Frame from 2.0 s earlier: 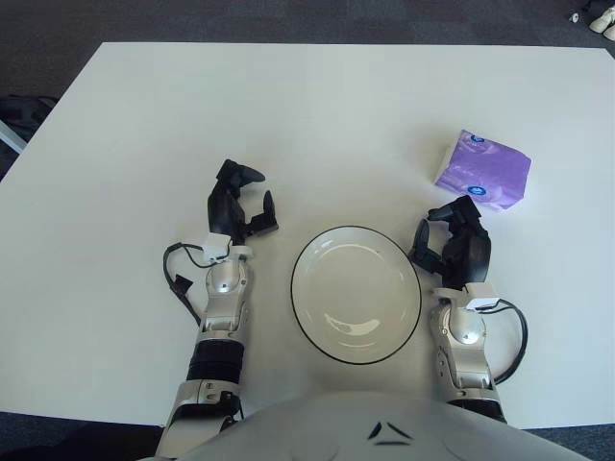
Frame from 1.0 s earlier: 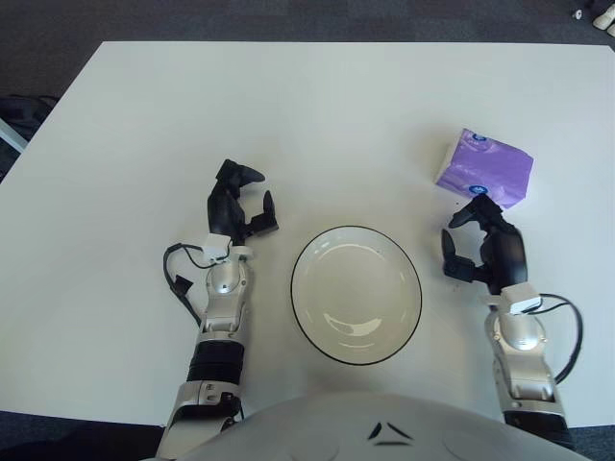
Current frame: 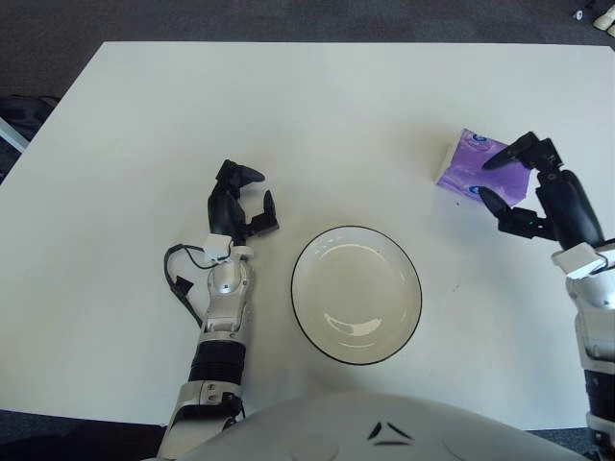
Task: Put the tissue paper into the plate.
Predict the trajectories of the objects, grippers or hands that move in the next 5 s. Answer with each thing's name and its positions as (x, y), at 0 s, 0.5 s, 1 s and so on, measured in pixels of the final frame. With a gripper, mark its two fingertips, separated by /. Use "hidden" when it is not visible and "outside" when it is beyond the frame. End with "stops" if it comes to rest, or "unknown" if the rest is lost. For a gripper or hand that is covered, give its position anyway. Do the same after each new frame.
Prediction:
purple tissue pack: (483, 170) (483, 170) (483, 170) (483, 170) (483, 170) (483, 170) (483, 170) (484, 171) (484, 172) (489, 177) (501, 185)
right gripper: (480, 187)/(483, 167) (501, 187)/(514, 106) (509, 178)/(526, 76) (509, 181)/(518, 73) (497, 186)/(494, 85) (481, 188)/(469, 96) (465, 189)/(445, 106) (454, 191)/(436, 112) (450, 197)/(437, 119) (453, 202)/(443, 123) (465, 210)/(455, 131)

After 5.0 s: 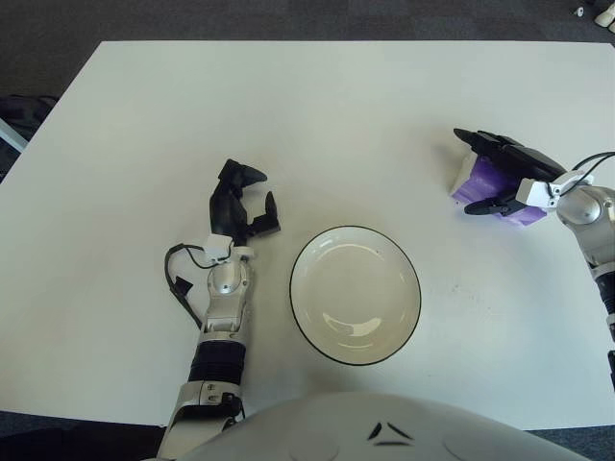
right gripper: (465, 210)/(455, 131) (471, 215)/(457, 133) (482, 210)/(469, 123) (480, 207)/(467, 117) (478, 208)/(464, 115) (469, 225)/(459, 136) (463, 229)/(456, 144) (461, 224)/(457, 141) (459, 219)/(458, 136) (461, 219)/(459, 135) (465, 222)/(459, 137)

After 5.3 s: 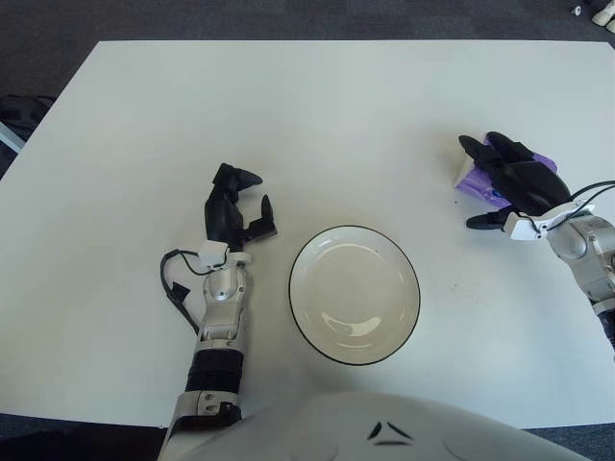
purple tissue pack: (506, 175) (506, 175) (506, 175) (506, 175) (505, 173) (501, 170) (498, 166) (495, 164) (492, 163) stops
right gripper: (467, 224)/(459, 137) (472, 220)/(465, 131) (477, 216)/(471, 125) (484, 213)/(479, 121) (486, 210)/(483, 120) (479, 206)/(476, 120) (473, 202)/(469, 121) (467, 198)/(463, 124) (463, 192)/(458, 131) (460, 188)/(453, 137) (459, 189)/(453, 139)

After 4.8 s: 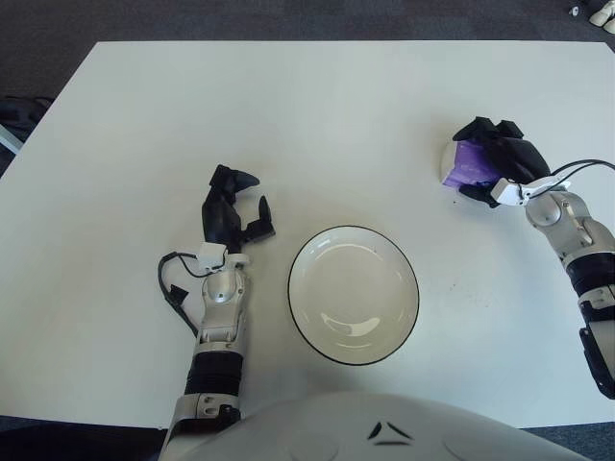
purple tissue pack: (488, 164) (486, 164) (476, 164) (465, 161) (450, 159) (436, 152) (423, 145) (402, 156) (375, 201) (373, 227) (375, 242)
right gripper: (459, 189)/(453, 138) (458, 188)/(455, 139) (457, 177)/(463, 134) (457, 163)/(468, 123) (451, 159)/(457, 118) (440, 157)/(443, 108) (429, 155)/(429, 98) (404, 185)/(399, 121) (395, 238)/(367, 175) (396, 262)/(355, 216) (397, 276)/(351, 243)

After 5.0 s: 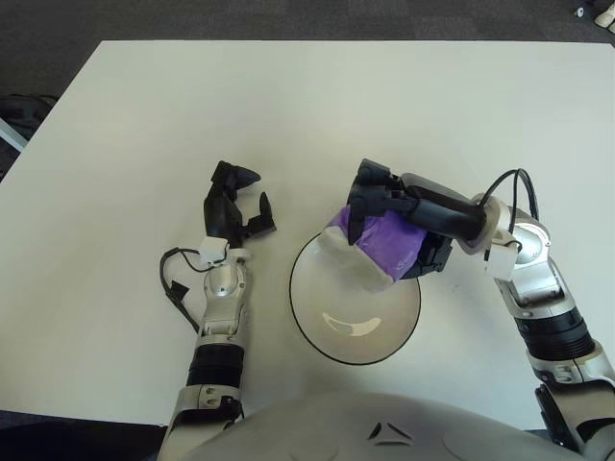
purple tissue pack: (375, 242) (365, 238) (355, 254) (358, 267) stops
right gripper: (397, 276)/(351, 243) (386, 276)/(336, 235) (379, 277)/(317, 204) (388, 285)/(317, 195) (390, 286)/(320, 188) (397, 264)/(346, 165) (420, 213)/(389, 146) (444, 162)/(432, 128) (447, 161)/(438, 139) (445, 173)/(434, 158) (443, 184)/(431, 177)

